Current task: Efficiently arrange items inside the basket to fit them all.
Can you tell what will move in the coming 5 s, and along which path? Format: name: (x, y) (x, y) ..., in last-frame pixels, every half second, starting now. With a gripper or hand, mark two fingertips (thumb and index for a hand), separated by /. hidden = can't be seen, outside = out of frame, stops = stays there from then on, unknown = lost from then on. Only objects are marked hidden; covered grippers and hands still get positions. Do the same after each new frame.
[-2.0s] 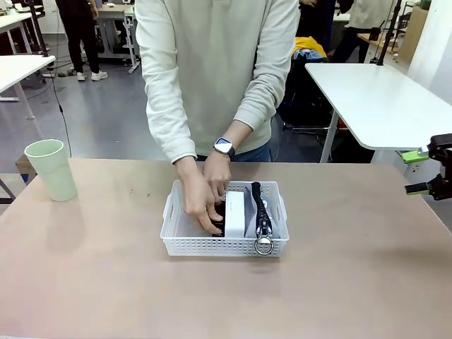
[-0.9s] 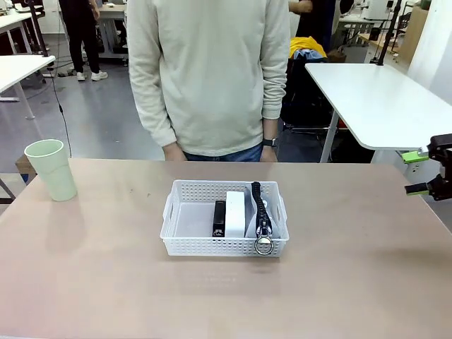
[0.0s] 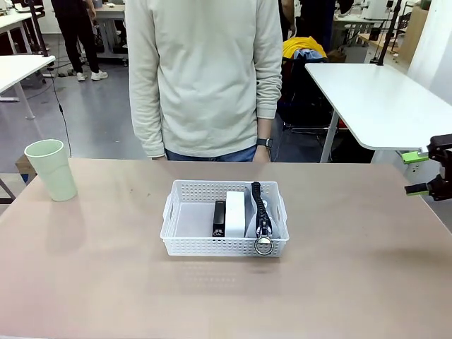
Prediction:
hand on the left: (169, 174)/(165, 182) (181, 171)/(176, 180) (192, 168)/(187, 177) (199, 166)/(194, 175) stops
hand on the right: (252, 167)/(256, 176) (258, 166)/(262, 175) (264, 165)/(268, 173) (268, 164)/(272, 172) (268, 165)/(272, 173) (267, 165)/(270, 173) (265, 164)/(269, 173) (264, 164)/(268, 172) (264, 164)/(268, 173) (265, 165)/(269, 174) (267, 166)/(271, 175)
robot's left gripper: outside outside outside (16, 201)/(12, 185) (28, 205)/(25, 189) (36, 211)/(33, 195) (43, 209)/(38, 192) (53, 201)/(47, 185) (59, 195)/(53, 179) (62, 191)/(54, 176) (67, 184)/(59, 170)

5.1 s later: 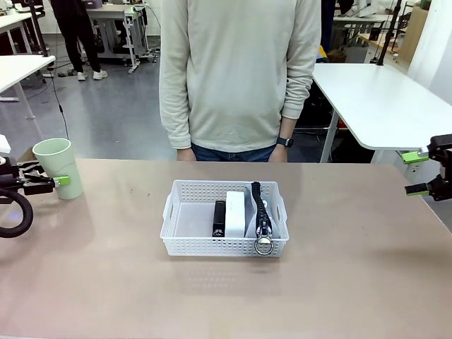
light green cup: (59, 168) (61, 168) (63, 168) (57, 163) (29, 158) (6, 158) (57, 149) (151, 140) (178, 167) (182, 185) (197, 192)
robot's left gripper: (67, 182)/(59, 168) (68, 175)/(61, 161) (71, 171)/(67, 162) (68, 172)/(62, 159) (38, 152)/(38, 147) outside/(3, 140) (33, 169)/(41, 145) (170, 140)/(157, 132) (186, 153)/(169, 147) (211, 187)/(183, 183) (214, 191)/(186, 187)

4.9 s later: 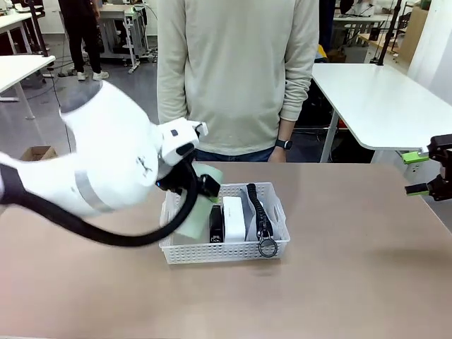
light green cup: (198, 201) (195, 169) (194, 184) (191, 199) (189, 212) (191, 217) (194, 217) (194, 217) (190, 215) stops
robot's left gripper: (217, 199)/(189, 194) (217, 163)/(189, 162) (211, 180)/(181, 181) (203, 198)/(173, 198) (208, 208)/(179, 207) (210, 214)/(180, 212) (212, 211)/(179, 209) (213, 209)/(180, 208) (214, 184)/(180, 182) (127, 158)/(110, 167) outside

